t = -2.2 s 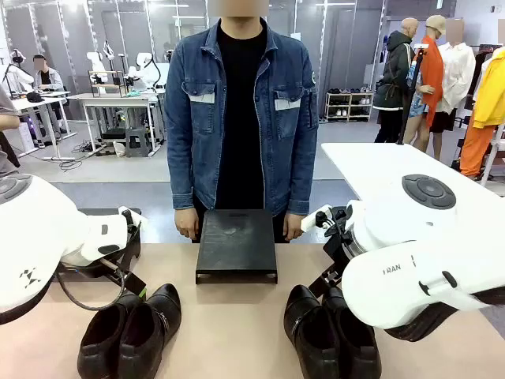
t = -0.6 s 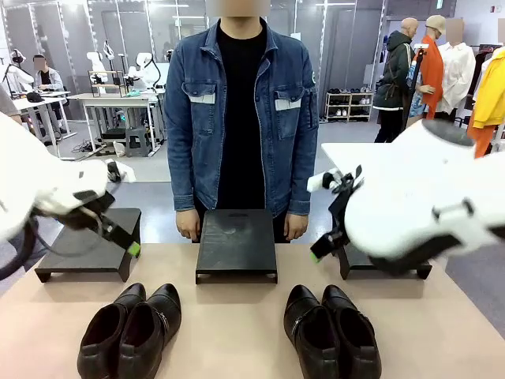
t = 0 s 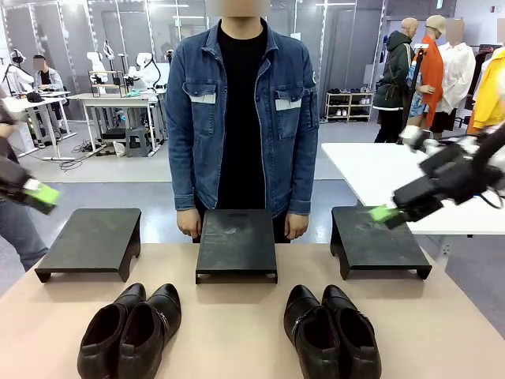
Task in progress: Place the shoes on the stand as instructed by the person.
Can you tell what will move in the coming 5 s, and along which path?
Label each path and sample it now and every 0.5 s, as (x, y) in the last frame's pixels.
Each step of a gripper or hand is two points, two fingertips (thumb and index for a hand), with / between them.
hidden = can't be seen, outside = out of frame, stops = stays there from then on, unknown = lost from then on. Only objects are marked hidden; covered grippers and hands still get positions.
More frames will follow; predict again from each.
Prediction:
hand on the left: (200, 232)/(196, 238) (199, 231)/(195, 236) (200, 230)/(196, 235) (204, 226)/(200, 231) (194, 132)/(186, 133) (219, 174)/(211, 190) (225, 189)/(219, 208) (224, 188)/(218, 206) (228, 186)/(218, 204) (232, 184)/(220, 202) (237, 182)/(222, 199)
hand on the right: (286, 232)/(288, 239) (286, 232)/(289, 238) (287, 231)/(290, 236) (290, 231)/(293, 236) (294, 231)/(297, 235) (281, 227)/(284, 233) (279, 226)/(282, 231) (281, 226)/(284, 232) (287, 230)/(290, 235) (296, 232)/(299, 237) (305, 233)/(308, 238)
robot's left gripper: (59, 201)/(57, 209) outside outside outside outside outside outside outside outside outside (87, 242)/(39, 255)
robot's right gripper: (385, 226)/(372, 216) (467, 245)/(479, 221) outside outside outside stops

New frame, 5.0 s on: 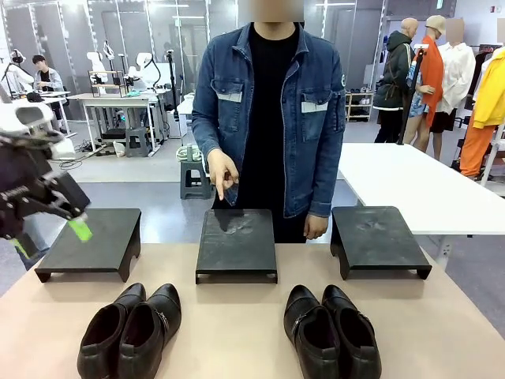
pair of black leather shoes: (129, 335) (129, 335) (129, 335) (129, 335) (129, 335) (129, 335) (124, 327) (111, 295) (114, 291) (118, 291) (148, 268)
hand on the left: (237, 182)/(222, 199) (233, 182)/(219, 199) (229, 182)/(217, 200) (229, 182)/(216, 200) (228, 182)/(215, 201) (229, 182)/(216, 201) (227, 181)/(215, 199) (227, 180)/(215, 198) (227, 179)/(215, 198) (227, 178)/(215, 196) (228, 174)/(216, 193)
hand on the right: (305, 233)/(308, 238) (297, 232)/(300, 238) (290, 231)/(293, 237) (290, 231)/(293, 237) (292, 231)/(295, 238) (290, 231)/(294, 238) (289, 231)/(293, 238) stops
robot's left gripper: (87, 242)/(39, 255) (116, 284)/(67, 297) (131, 298)/(85, 309) (144, 314)/(101, 322) (133, 334)/(111, 336) (134, 339)/(116, 340) (123, 335)/(119, 335) (111, 299)/(107, 299) (114, 293)/(110, 293) (113, 296)/(109, 296) (147, 270)/(143, 270)

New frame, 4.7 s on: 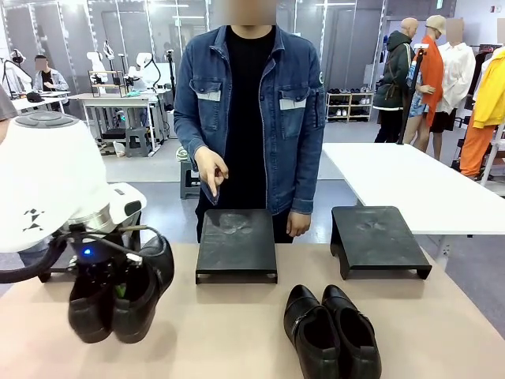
pair of black leather shoes: (121, 289) (167, 253) (201, 229) (221, 223) (234, 222) (235, 227) (234, 231) stops
hand on the left: (226, 178)/(215, 196) (228, 172)/(218, 190) (230, 168)/(219, 186) outside outside outside outside outside outside (199, 209)/(194, 217) (205, 216)/(200, 222)
hand on the right: (287, 231)/(290, 236) (286, 230)/(289, 236) (285, 229)/(288, 235) (287, 228)/(290, 234) (288, 227)/(291, 233) (289, 227)/(292, 233) (289, 228)/(292, 235) (290, 229)/(293, 235) (292, 231)/(295, 237) (295, 233)/(298, 240) (299, 233)/(302, 239)
robot's left gripper: (119, 292)/(115, 292) (162, 251)/(159, 251) (205, 233)/(201, 233) (228, 226)/(225, 226) (236, 225)/(233, 224) (237, 229)/(234, 229) (235, 233)/(233, 233) (247, 227)/(221, 226) (250, 222)/(219, 221) stops

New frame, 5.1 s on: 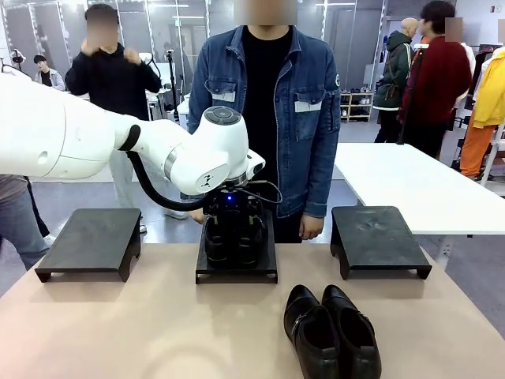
hand on the left: (206, 218)/(201, 223) (210, 217)/(204, 223) (210, 216)/(204, 223) (210, 216)/(203, 223) (209, 216)/(203, 223) (202, 209)/(196, 216) (172, 159)/(169, 166) (145, 94)/(145, 103) (146, 188)/(117, 202) (140, 188)/(111, 205) (145, 187)/(115, 203)
hand on the right: (300, 233)/(303, 239) (300, 234)/(303, 240) (300, 235)/(303, 241) (298, 236)/(301, 242) (296, 236)/(299, 242) (294, 236)/(297, 243) (295, 238)/(298, 244) (295, 238)/(298, 244) (285, 231)/(288, 237) (279, 229)/(282, 234) (284, 231)/(287, 237)
robot's left gripper: (250, 222)/(219, 221) (250, 216)/(219, 215) (227, 172)/(195, 179) (136, 147)/(114, 172) (28, 152)/(36, 191) outside outside stops

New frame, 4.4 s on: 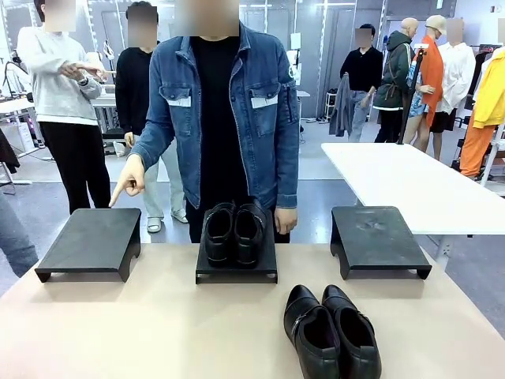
hand on the left: (139, 189)/(110, 206) (144, 187)/(114, 203) (148, 186)/(119, 200) (153, 184)/(123, 197) (153, 183)/(123, 196) stops
hand on the right: (278, 228)/(281, 234) (283, 230)/(286, 236) (288, 232)/(291, 238) (294, 235)/(297, 241) (294, 235)/(297, 241) (294, 235)/(297, 241) (294, 235)/(297, 241) (294, 235)/(298, 241) (295, 235)/(298, 241) outside outside
robot's left gripper: outside outside outside outside (33, 134)/(44, 180) (154, 138)/(136, 180) (250, 202)/(210, 223) (276, 242)/(230, 252) (276, 242)/(230, 252) (284, 241)/(237, 251) (358, 270)/(304, 275)

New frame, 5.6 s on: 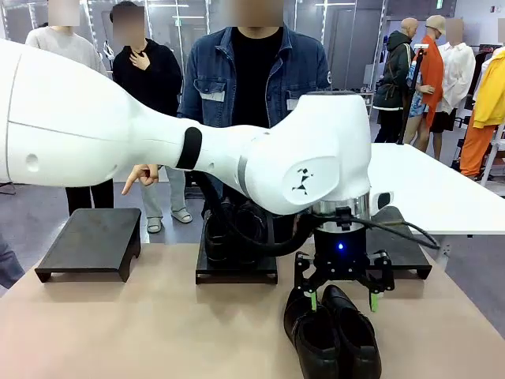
pair of black leather shoes: (332, 336) (332, 336) (332, 336) (332, 336) (332, 336) (332, 336) (330, 333) (314, 300) (303, 284) (298, 281) (295, 279)
robot's left gripper: (372, 307)/(318, 305) (359, 310)/(311, 310) (364, 323)/(318, 322) (358, 334)/(313, 332) (337, 342)/(333, 342) (337, 341)/(332, 341) (337, 338)/(334, 338) (319, 298)/(316, 298) (301, 270)/(297, 270) (300, 276)/(296, 276) (297, 274)/(294, 274)

